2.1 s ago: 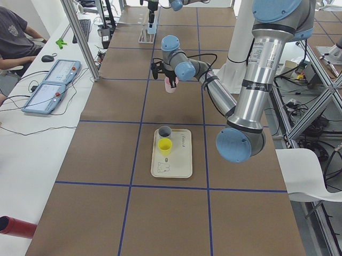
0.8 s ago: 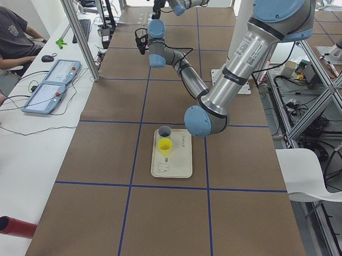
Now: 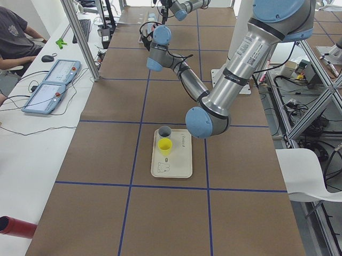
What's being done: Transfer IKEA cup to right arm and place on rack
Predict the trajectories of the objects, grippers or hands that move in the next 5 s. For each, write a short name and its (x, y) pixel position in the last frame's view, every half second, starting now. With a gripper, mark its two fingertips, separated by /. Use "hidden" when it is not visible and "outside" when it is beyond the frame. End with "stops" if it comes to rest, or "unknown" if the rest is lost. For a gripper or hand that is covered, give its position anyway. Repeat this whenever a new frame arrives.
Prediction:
robot's left gripper: (161, 36)/(161, 36) (164, 32)/(164, 31) (166, 25)/(165, 24) (166, 22)/(165, 22) (166, 20)/(166, 20) (168, 21)/(168, 20) (170, 20)/(170, 20) (170, 20)/(170, 19) (170, 20)/(170, 20) (175, 24)/(165, 18) (170, 30)/(158, 21)
robot's right gripper: (162, 15)/(163, 25) (161, 12)/(162, 25) (163, 11)/(164, 25) (163, 6)/(164, 22) (163, 6)/(165, 22) (163, 6)/(165, 22) stops

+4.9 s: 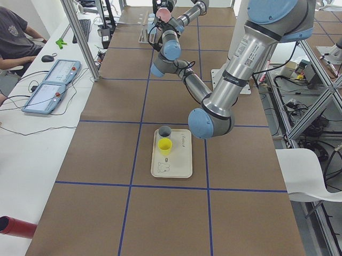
pink cup: (163, 15) (154, 22) (145, 29) (137, 24) (135, 18) (136, 13) (137, 9) (136, 12) (136, 16) (136, 18) (136, 19)
robot's left gripper: (173, 27)/(160, 18) (165, 42)/(155, 30) (152, 57)/(144, 42) (144, 77)/(138, 62) (137, 91)/(132, 75) (133, 103)/(129, 87) (130, 108)/(128, 92) (133, 110)/(130, 94) stops
robot's right gripper: (163, 9)/(164, 20) (157, 16)/(157, 26) (147, 27)/(147, 34) (138, 21)/(138, 24) (135, 15)/(136, 15) (137, 11)/(138, 9) (138, 9)/(138, 5) (136, 11)/(137, 7) (136, 16)/(136, 12) (136, 19)/(136, 15) (137, 19)/(137, 16)

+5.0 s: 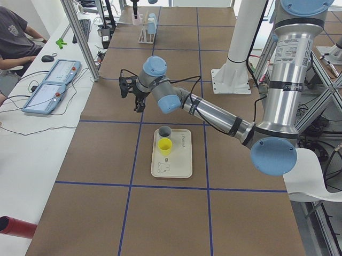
pink cup: (136, 19) (138, 22) (139, 24) stops
robot's left gripper: (135, 109)/(133, 93) (135, 109)/(133, 93) (136, 108)/(133, 92) (137, 109)/(134, 93) (140, 126)/(139, 112) (154, 149)/(156, 134) (159, 157)/(160, 142) (161, 158)/(162, 143) (163, 157)/(165, 144) (165, 155)/(165, 150) (164, 149)/(164, 149)
robot's right gripper: (137, 19)/(137, 16) (138, 21)/(138, 17) (139, 23)/(139, 20) (139, 23)/(139, 18) (139, 18)/(138, 13) (145, 14)/(144, 9) (147, 13)/(147, 8) (148, 15)/(147, 10) (149, 16)/(147, 11) (149, 16)/(148, 11) (154, 15)/(153, 11)

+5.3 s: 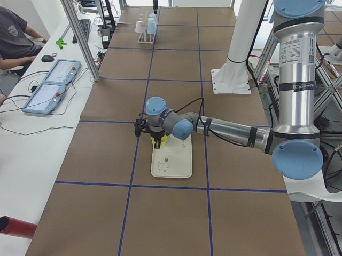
yellow cup: (159, 139) (148, 114) (144, 89) (151, 64) (158, 40) (163, 32) (167, 27) (172, 22) (171, 20) stops
robot's left gripper: (159, 145)/(159, 145) (148, 123)/(148, 123) (145, 87)/(144, 87) (153, 57)/(153, 57) (162, 44)/(162, 44) (167, 33)/(167, 32) (170, 29)/(170, 28) (177, 26)/(176, 26) (178, 24)/(177, 24) (176, 21)/(176, 21) (177, 20)/(176, 20)
robot's right gripper: (156, 15)/(155, 11) (159, 18)/(158, 14) (159, 24)/(159, 21) (157, 24)/(158, 24) (161, 22)/(162, 26) (166, 17)/(167, 24) (172, 10)/(173, 22) (176, 7)/(176, 21) stops

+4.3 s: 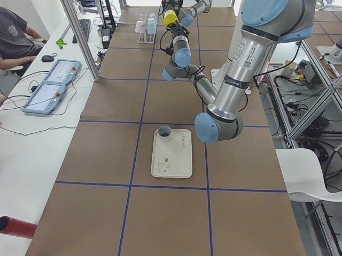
robot's left gripper: (177, 22)/(176, 22) (176, 20)/(176, 20) (177, 20)/(176, 20) (177, 20)/(177, 20) (179, 19)/(178, 19) (179, 19)/(179, 18) (178, 18)/(177, 18) (178, 18)/(177, 18) (178, 18)/(177, 18) (180, 20)/(174, 18) (180, 26)/(166, 21)

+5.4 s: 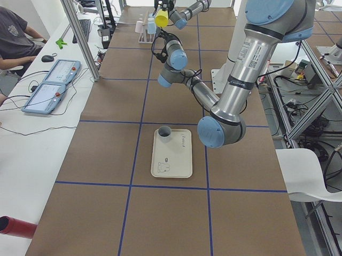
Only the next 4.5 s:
yellow cup: (162, 19) (148, 20) (141, 13) (136, 6) (133, 2) (134, 3) (135, 6) (136, 10) (137, 12) (137, 13)
robot's left gripper: (173, 37)/(161, 29) (163, 52)/(155, 39) (150, 66)/(143, 51) (148, 78)/(142, 63) (147, 82)/(142, 68) (143, 94)/(139, 79) (142, 99)/(139, 84) stops
robot's right gripper: (164, 12)/(164, 22) (150, 17)/(150, 23) (137, 8)/(139, 11) (133, 0)/(135, 1) (137, 1)/outside (139, 4)/(140, 1) (136, 6)/(136, 3) (137, 11)/(138, 8) (138, 13)/(139, 10) (139, 14)/(139, 11)

